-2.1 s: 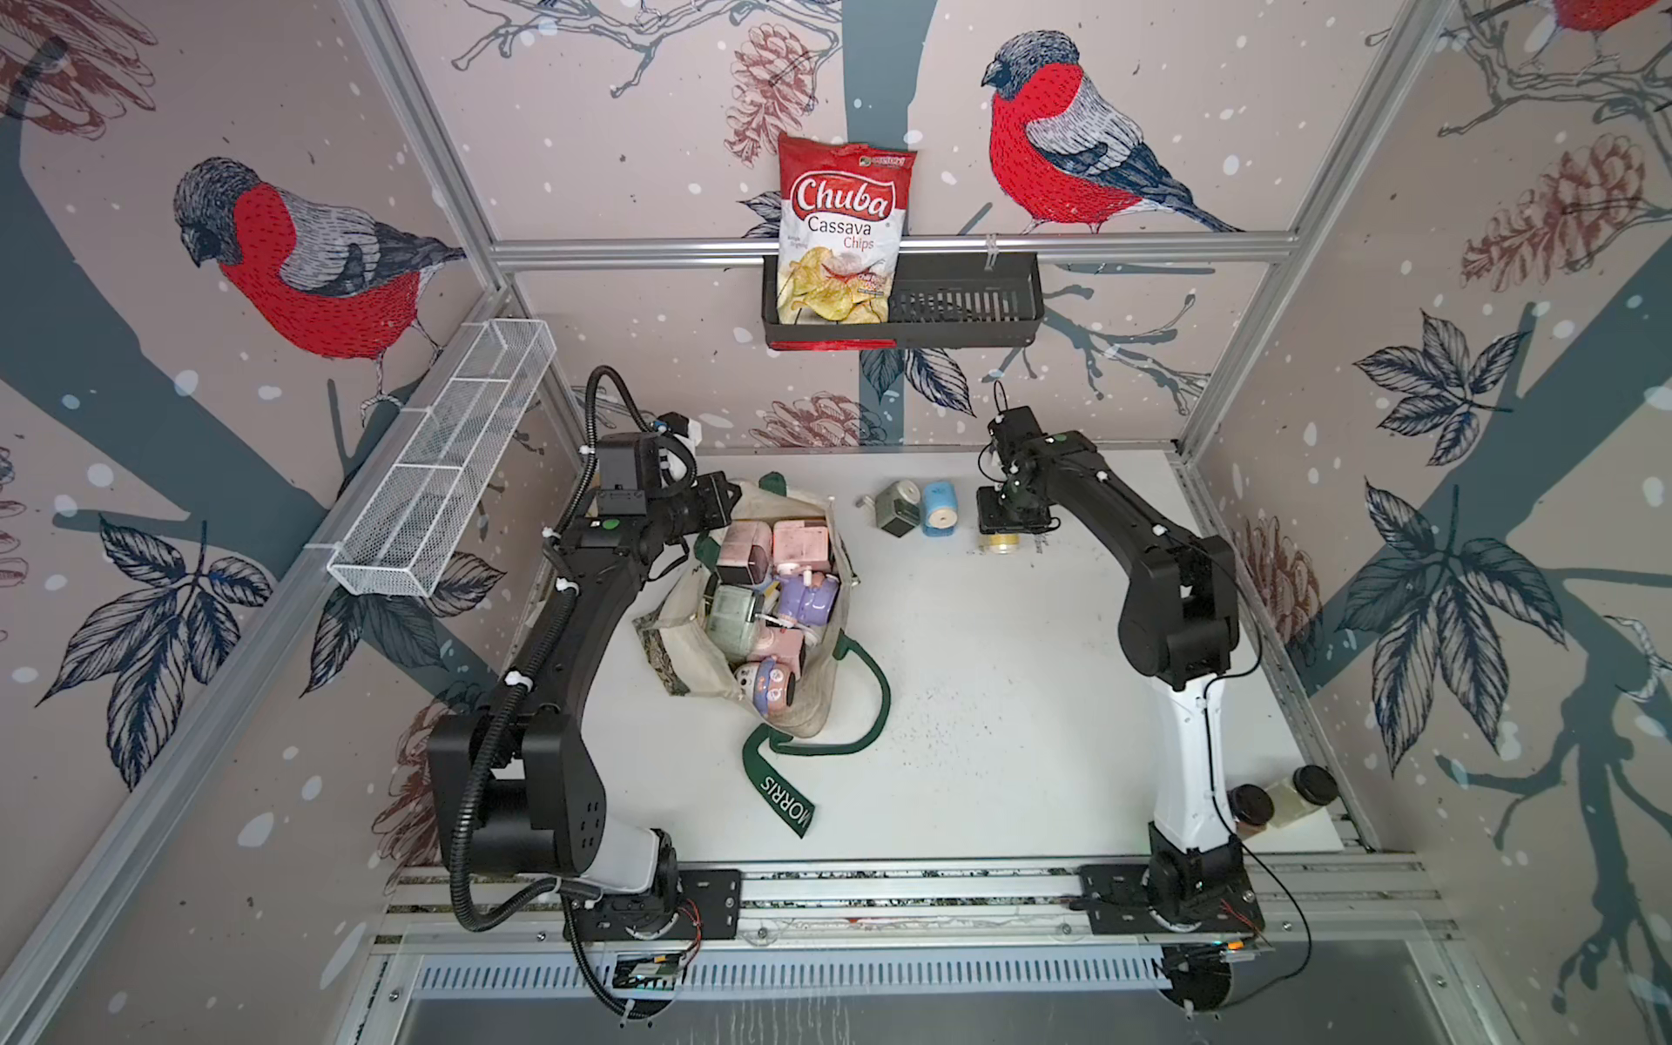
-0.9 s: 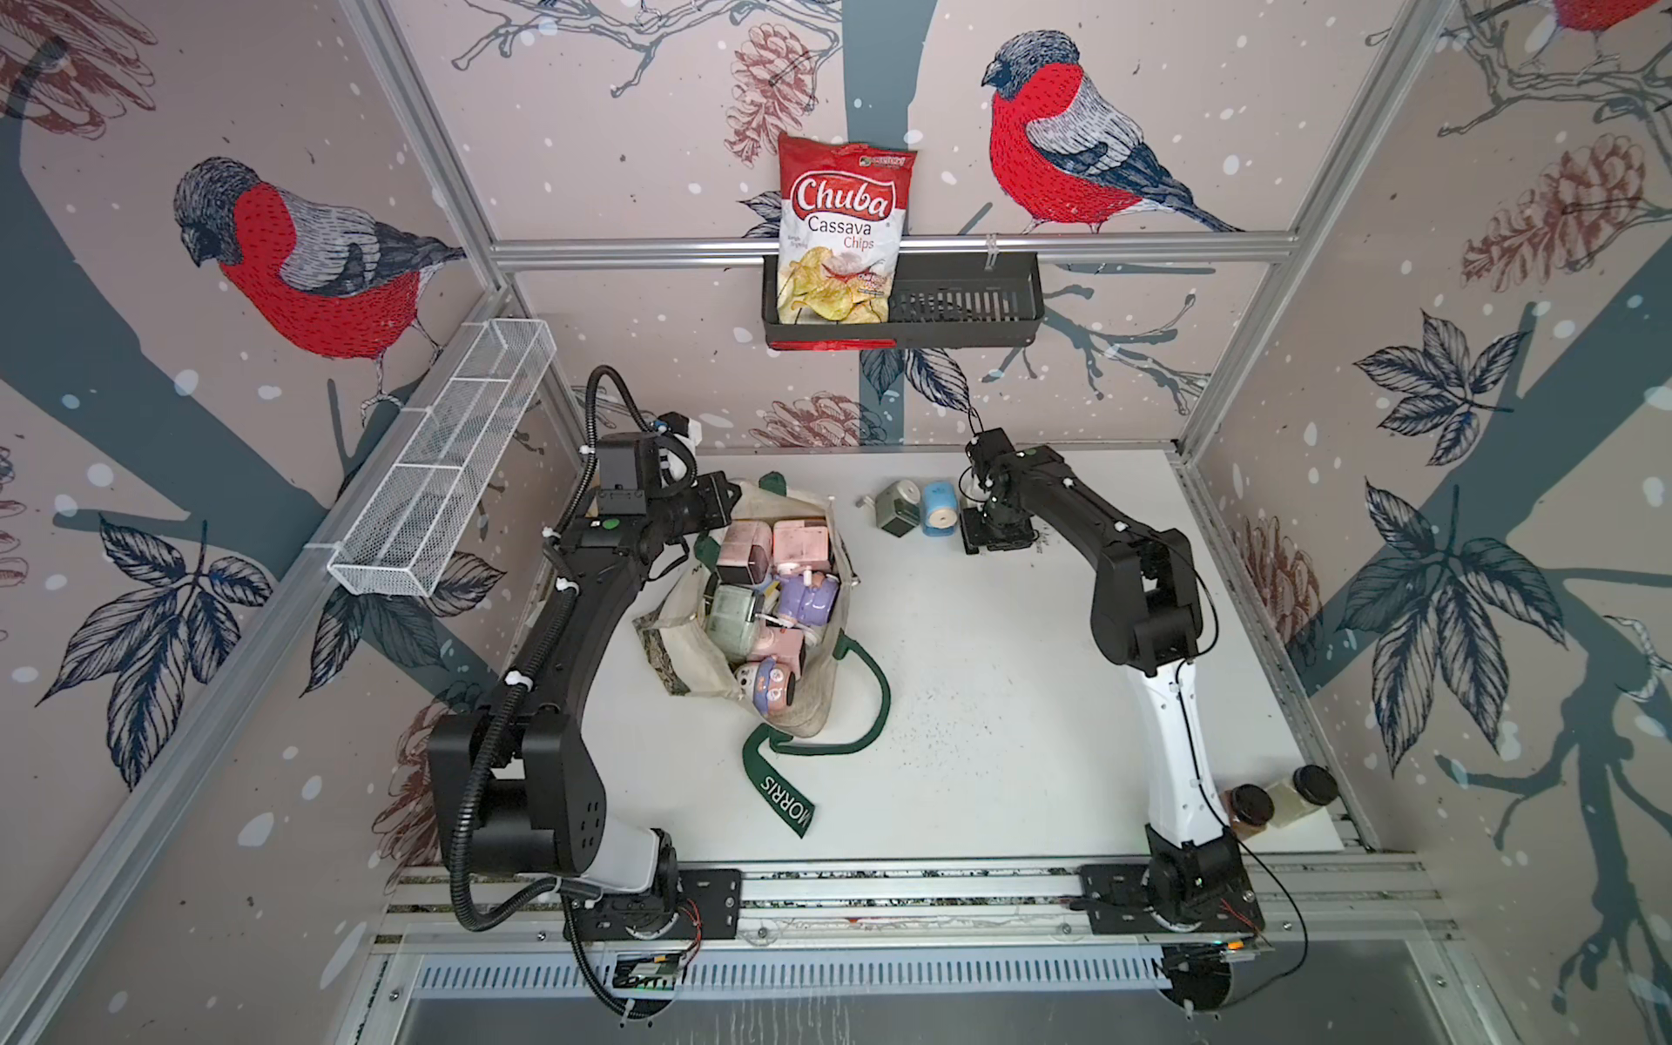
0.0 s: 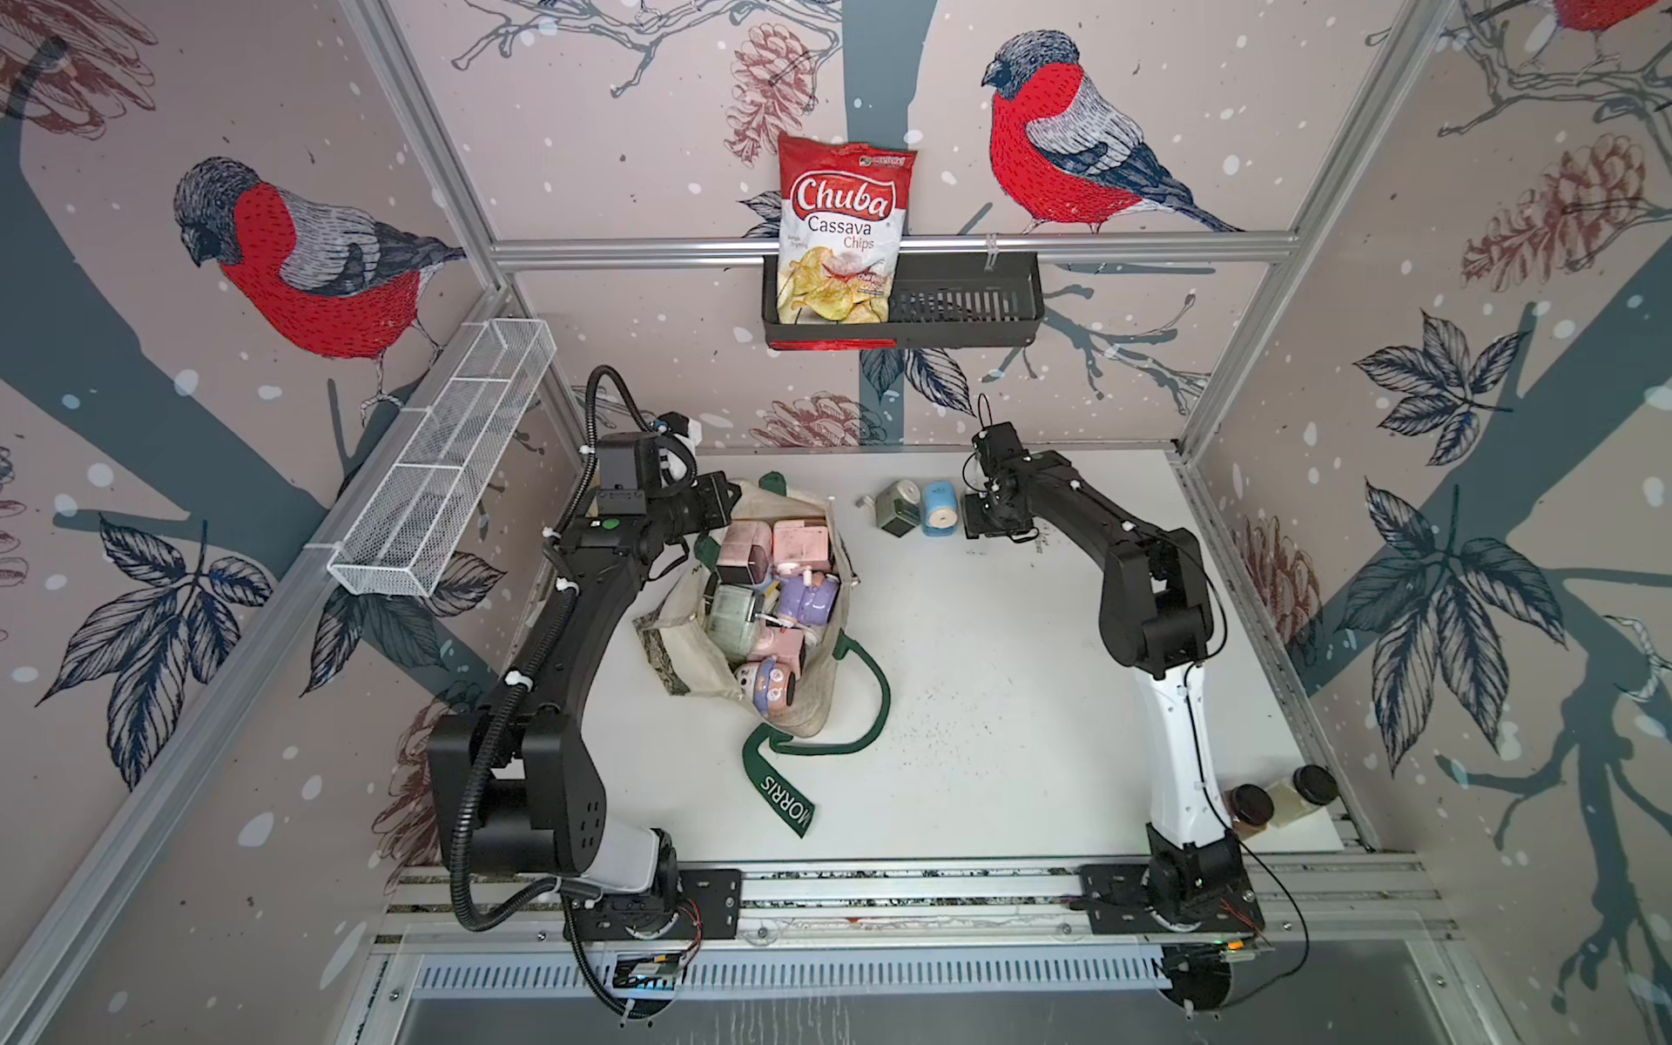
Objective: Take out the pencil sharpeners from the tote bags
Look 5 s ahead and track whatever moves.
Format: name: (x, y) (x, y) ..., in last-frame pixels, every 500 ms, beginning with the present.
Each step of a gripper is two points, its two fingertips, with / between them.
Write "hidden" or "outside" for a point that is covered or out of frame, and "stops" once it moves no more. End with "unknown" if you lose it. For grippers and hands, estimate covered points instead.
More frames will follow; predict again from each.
pale green pencil sharpener: (734, 619) (734, 619) (734, 619) (734, 619) (734, 619) (729, 617) (720, 612) (719, 604) (746, 598) (768, 611) (790, 624)
robot's right gripper: (967, 531)/(998, 528) (958, 531)/(991, 529) (960, 520)/(1001, 516) (817, 587)/(856, 564) (744, 629)/(785, 612) (717, 639)/(761, 631) (702, 628)/(737, 627) (709, 620)/(737, 619) (742, 619)/(770, 619) (758, 647)/(789, 652) (767, 649)/(811, 646)

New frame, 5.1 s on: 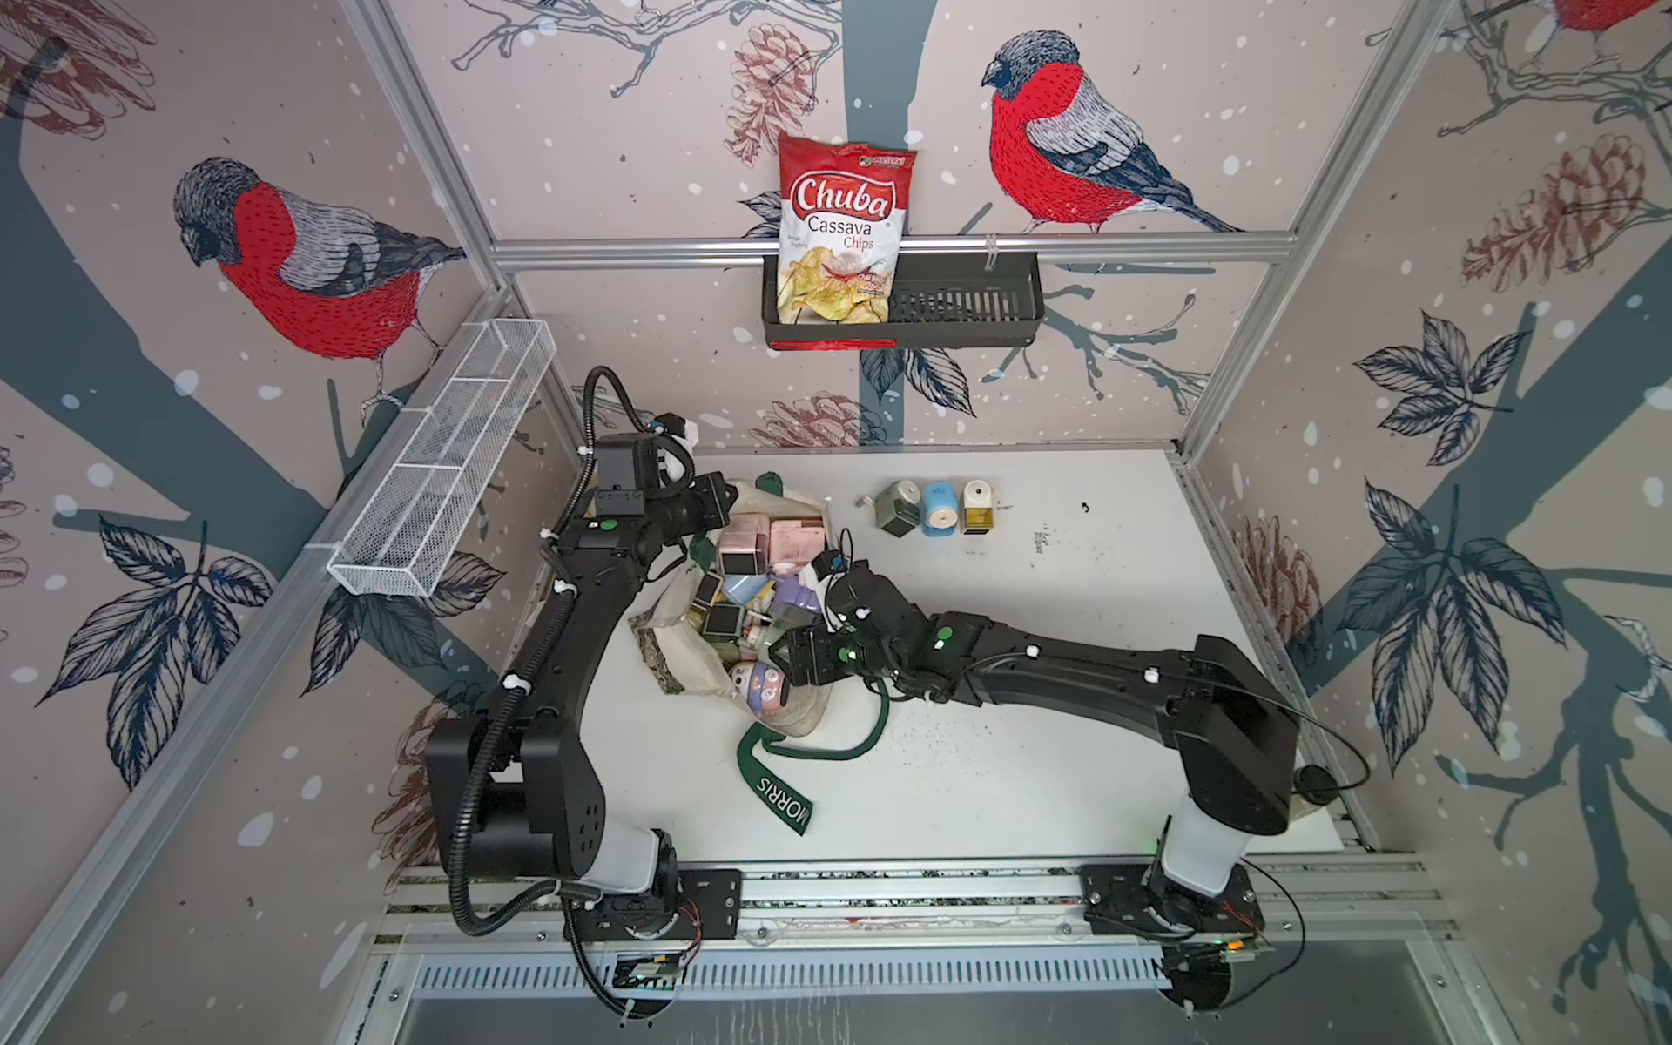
pale green pencil sharpener: (794, 627) hidden hidden (805, 622) hidden (976, 520) (1030, 532) (1026, 530) (1018, 524) stops
robot's right gripper: (769, 653)/(814, 642) (787, 671)/(824, 626) (798, 680)/(830, 633) (803, 654)/(828, 625) (796, 624)/(826, 597) (974, 537)/(1009, 535) (1018, 538)/(1051, 542) (1012, 537)/(1044, 539) (1005, 532)/(1035, 534) stops

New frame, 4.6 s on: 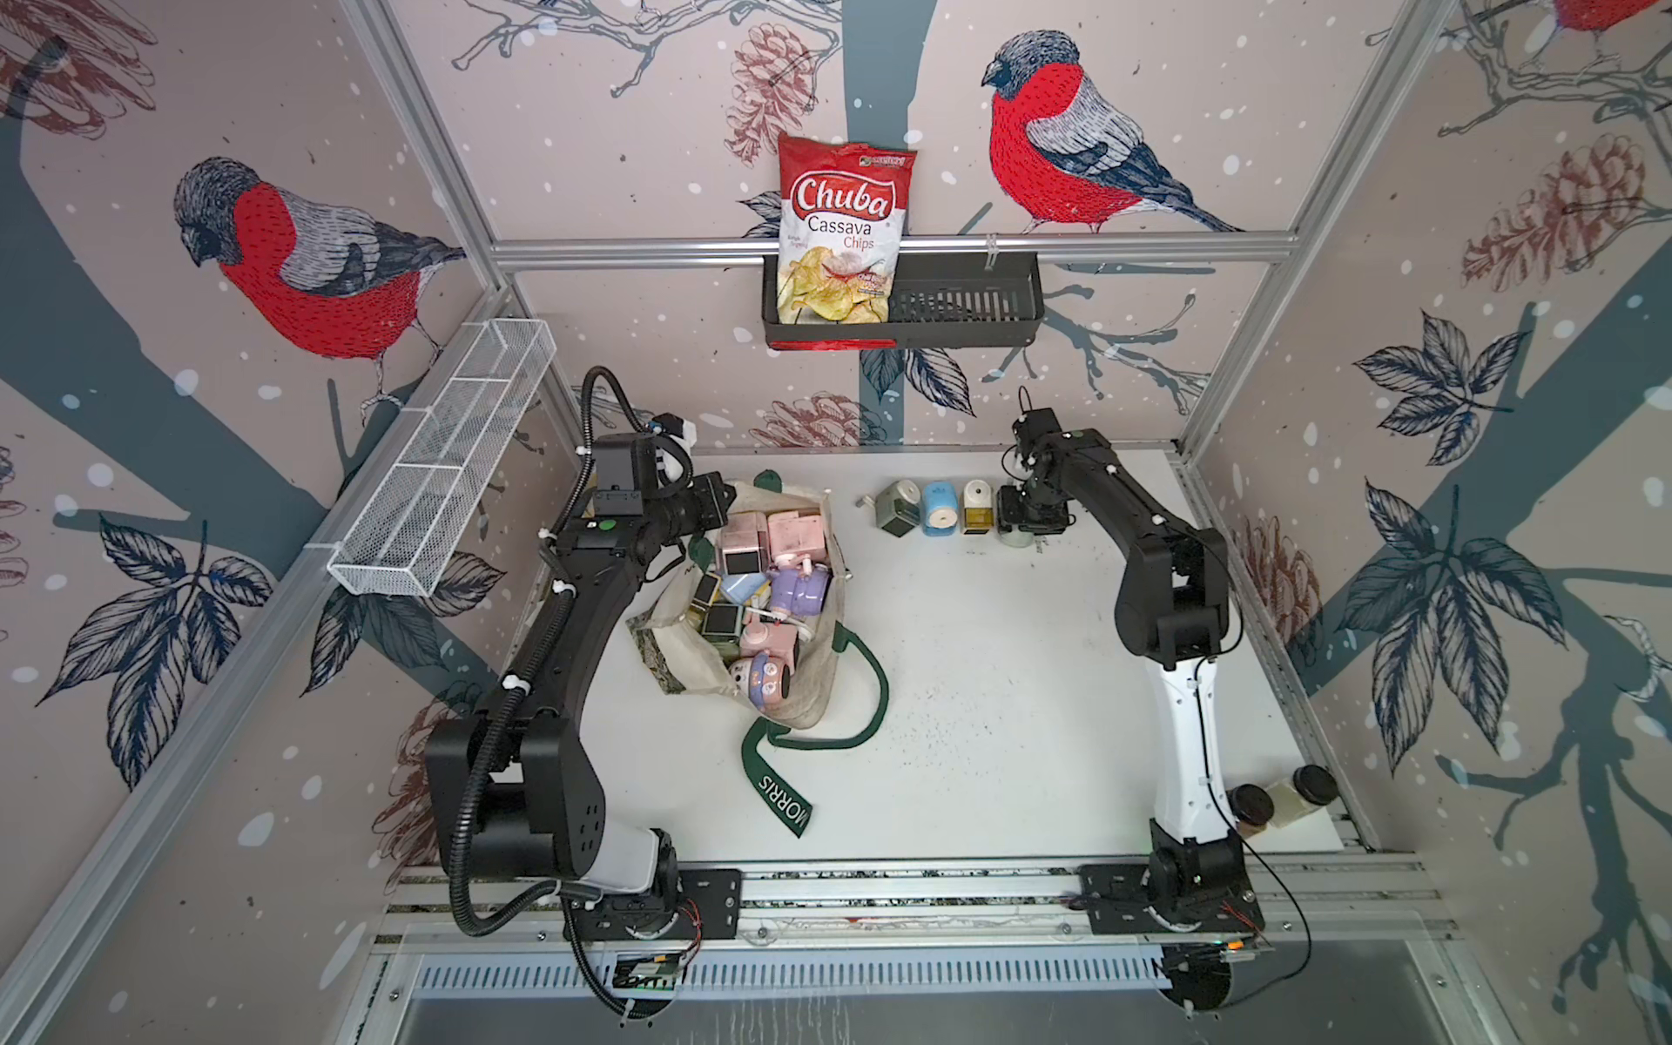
robot's right gripper: (1000, 531)/(1031, 532) (998, 529)/(1030, 529) (991, 529)/(1031, 528) (995, 515)/(1040, 513) (919, 525)/(964, 511) (782, 558)/(825, 546) (730, 548)/(774, 542) (728, 555)/(763, 547) (737, 619)/(767, 600) (749, 614)/(785, 594) (745, 643)/(782, 636)

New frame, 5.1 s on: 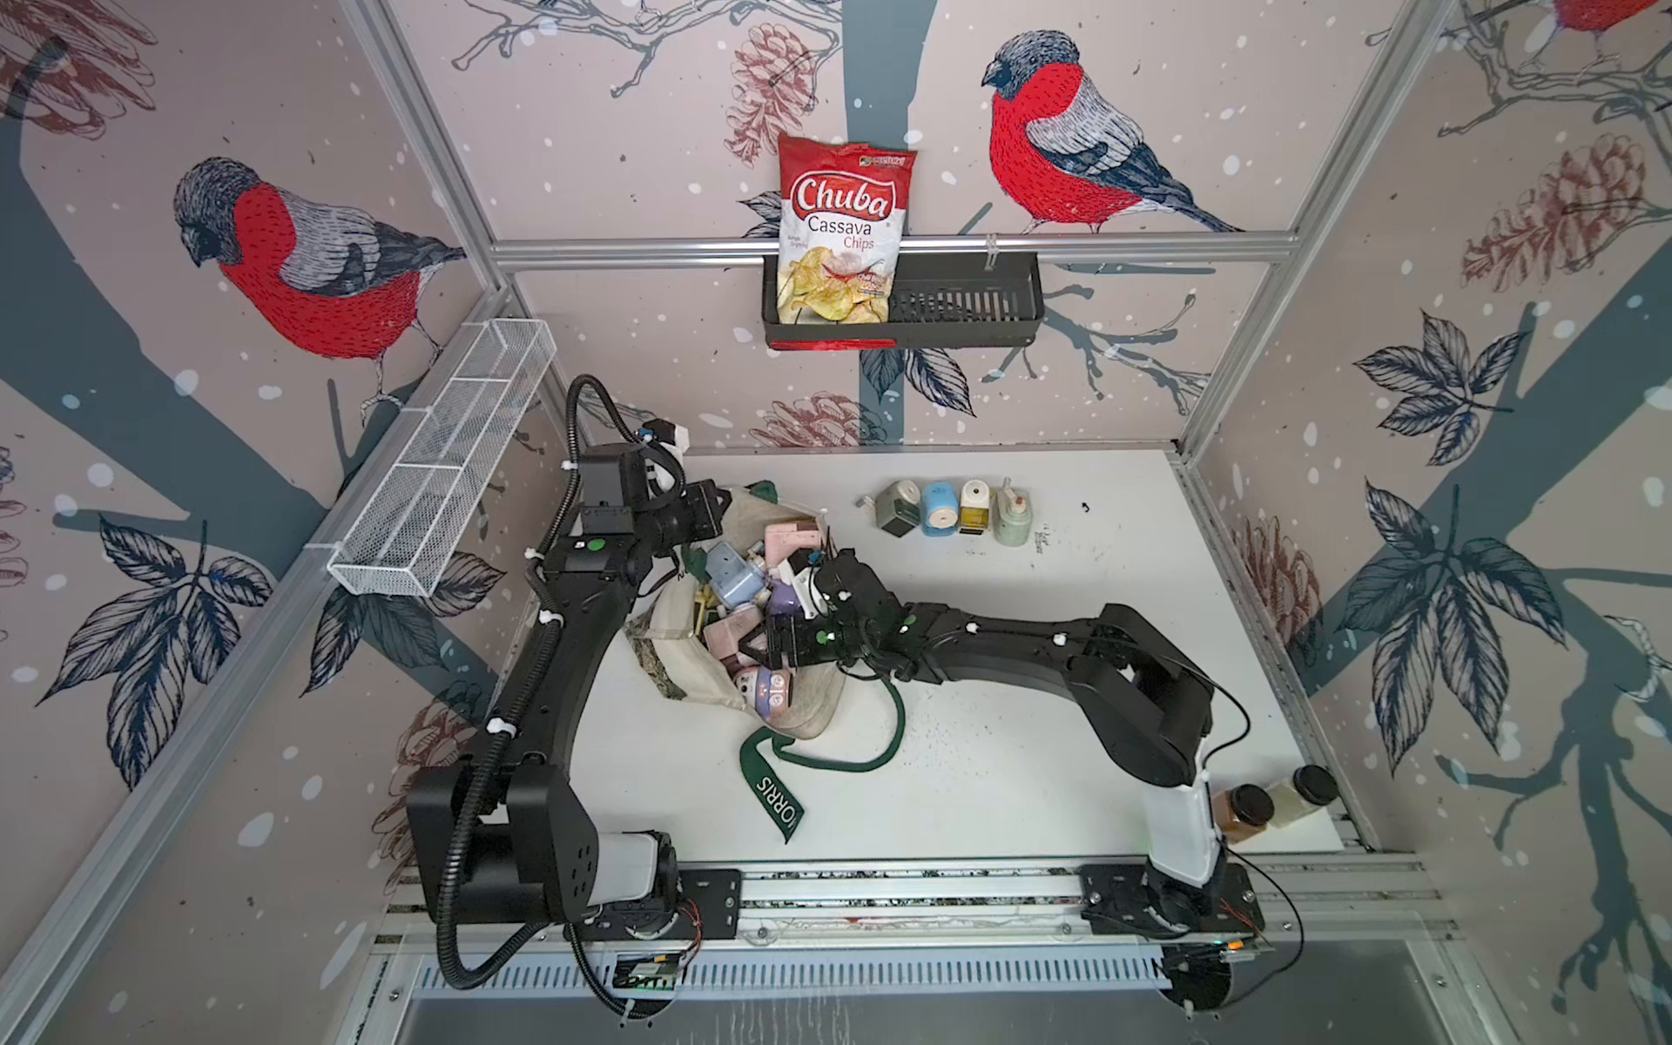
pink pencil sharpener: (734, 635) (724, 632) (720, 629) (740, 624) (751, 622) (744, 624) (741, 622) (746, 616) (809, 586) (951, 528) hidden
robot's right gripper: (741, 646)/(779, 640) (720, 644)/(753, 644) (716, 639)/(739, 638) (731, 625)/(762, 616) (750, 628)/(785, 613) (733, 640)/(771, 620) (733, 643)/(772, 623) (727, 635)/(760, 616) (780, 635)/(814, 611) (980, 533)/(1019, 530) (1080, 506)/(1116, 514)

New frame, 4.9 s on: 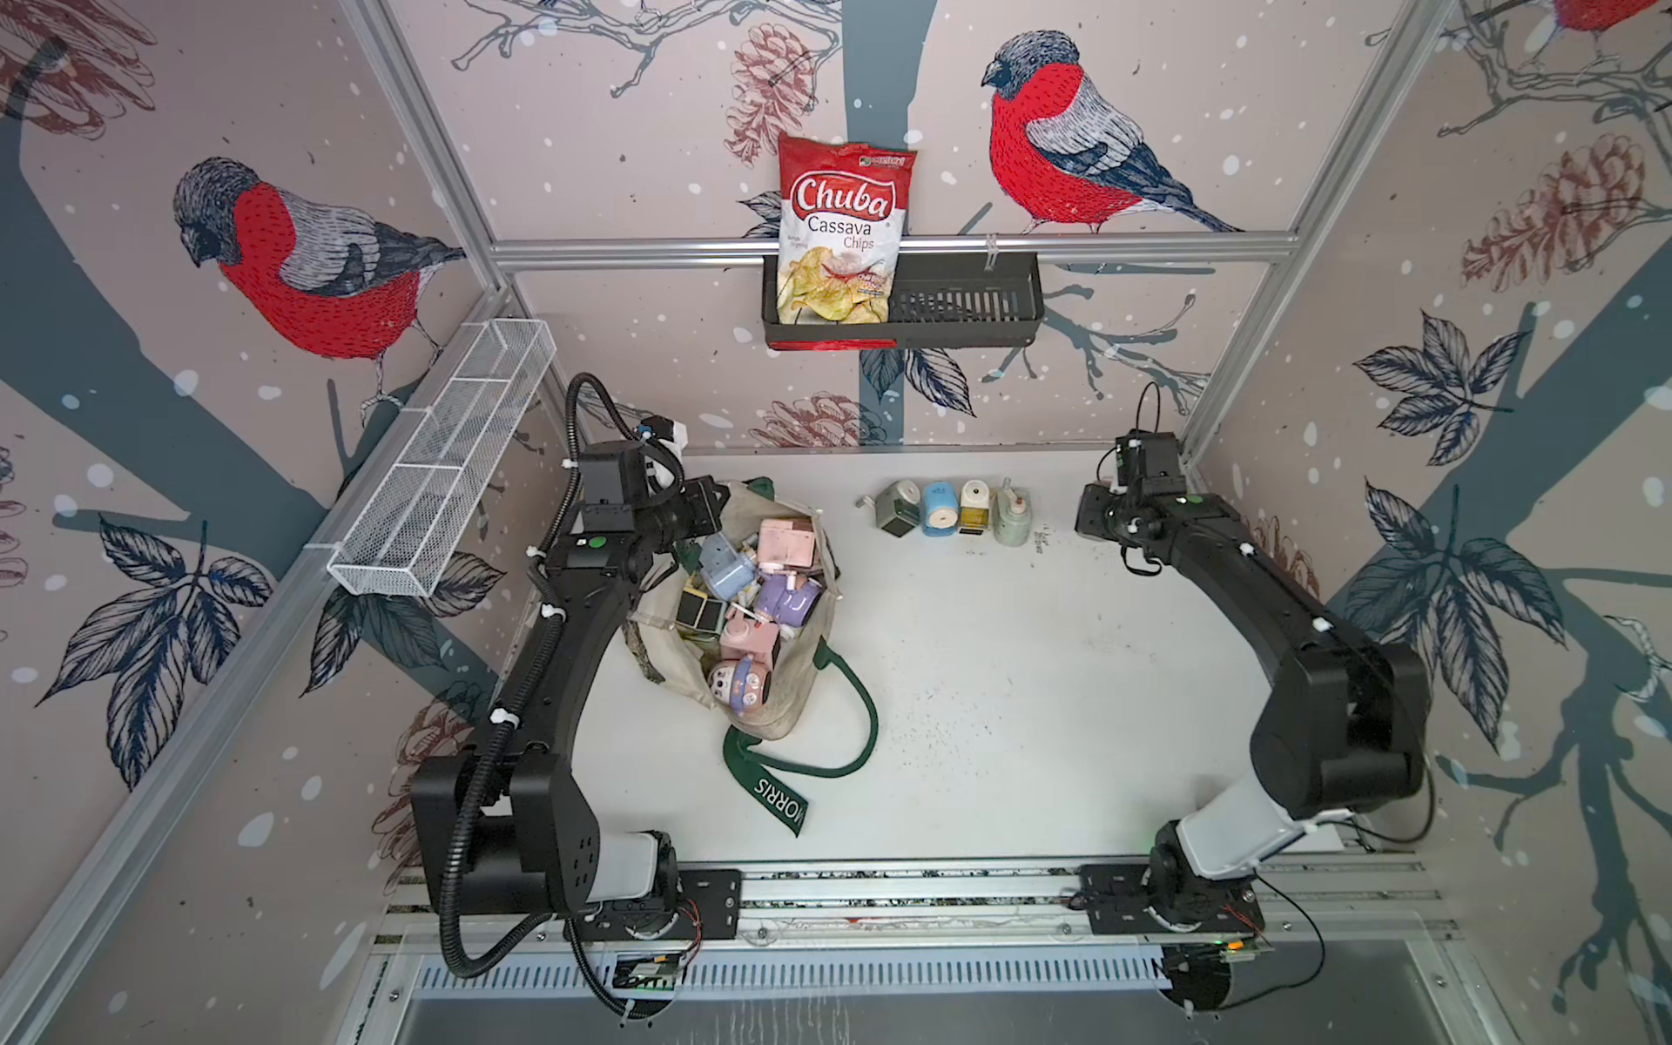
robot's right gripper: (1079, 511)/(1116, 519) (1060, 508)/(1093, 514) (1034, 516)/(1066, 517) (1035, 517)/(1067, 517) (1033, 513)/(1073, 513) (1019, 488)/(1065, 488) (880, 521)/(926, 511) (763, 558)/(805, 536) (719, 601)/(759, 575) (735, 578)/(787, 549) (759, 569)/(812, 539)

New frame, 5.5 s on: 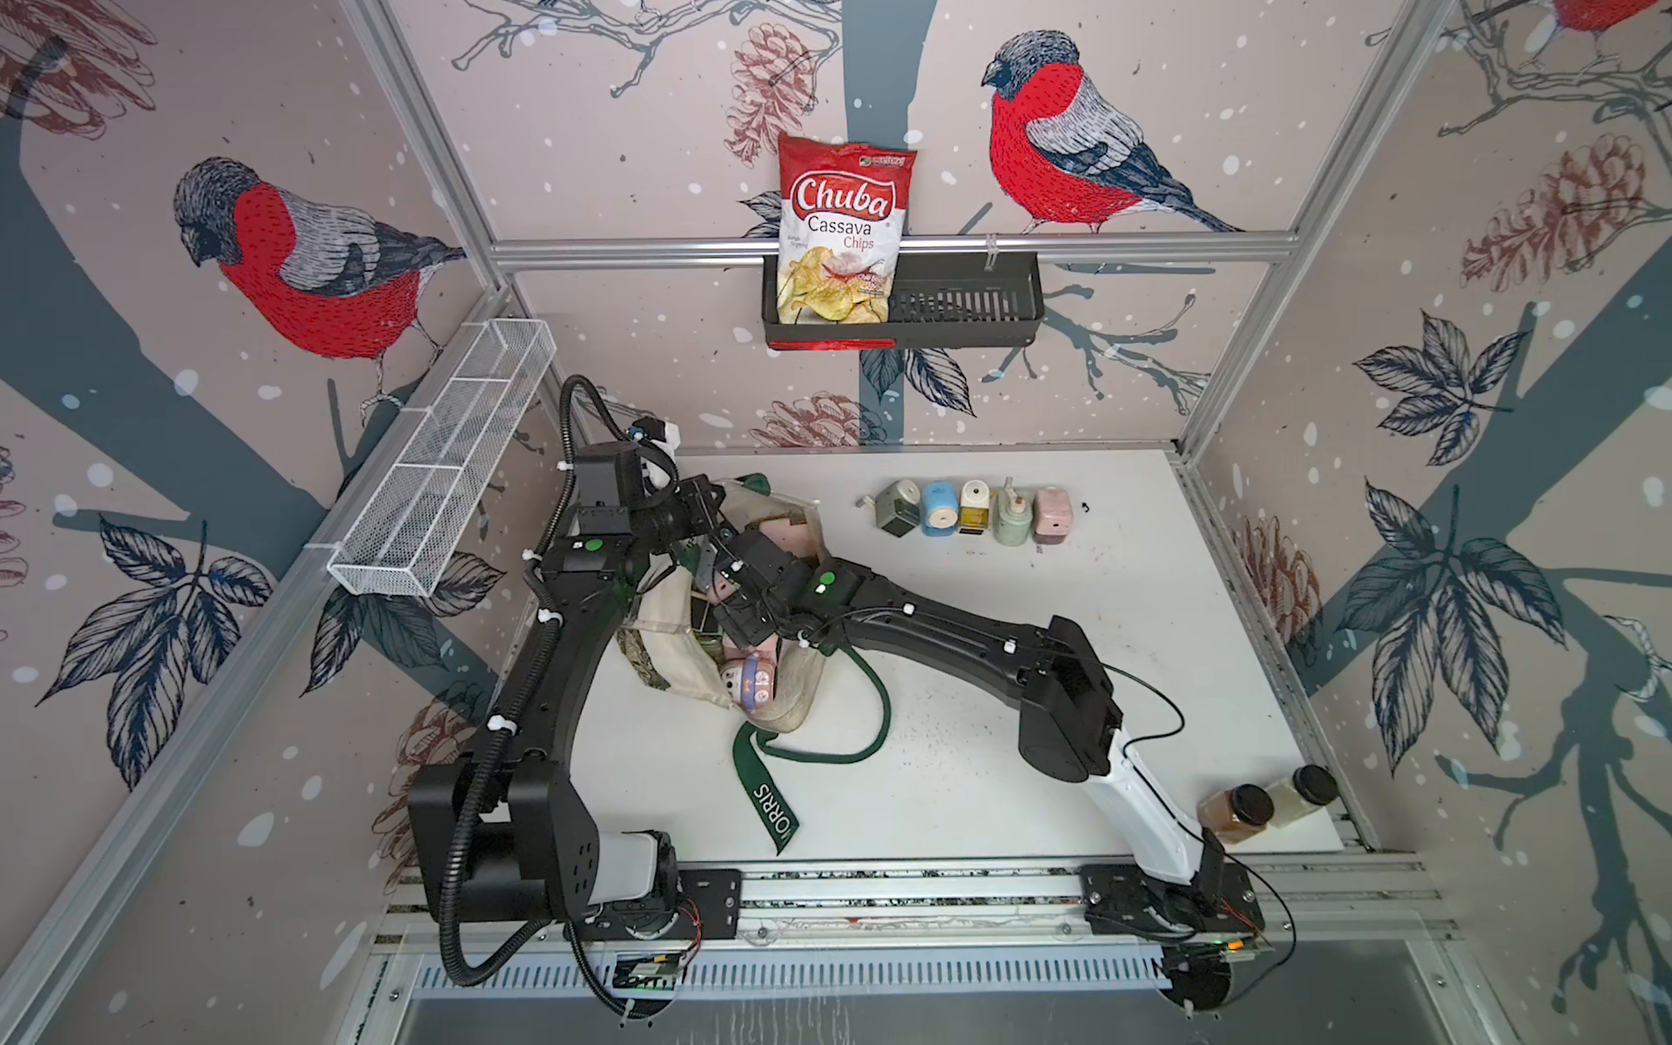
robot's right gripper: (725, 614)/(771, 578) (731, 638)/(774, 598) (737, 631)/(780, 591) (707, 639)/(750, 603) (763, 642)/(803, 614) (732, 629)/(779, 600) (697, 641)/(747, 613) (738, 641)/(783, 616) (767, 652)/(812, 621) (743, 647)/(786, 617) (713, 679)/(759, 646)

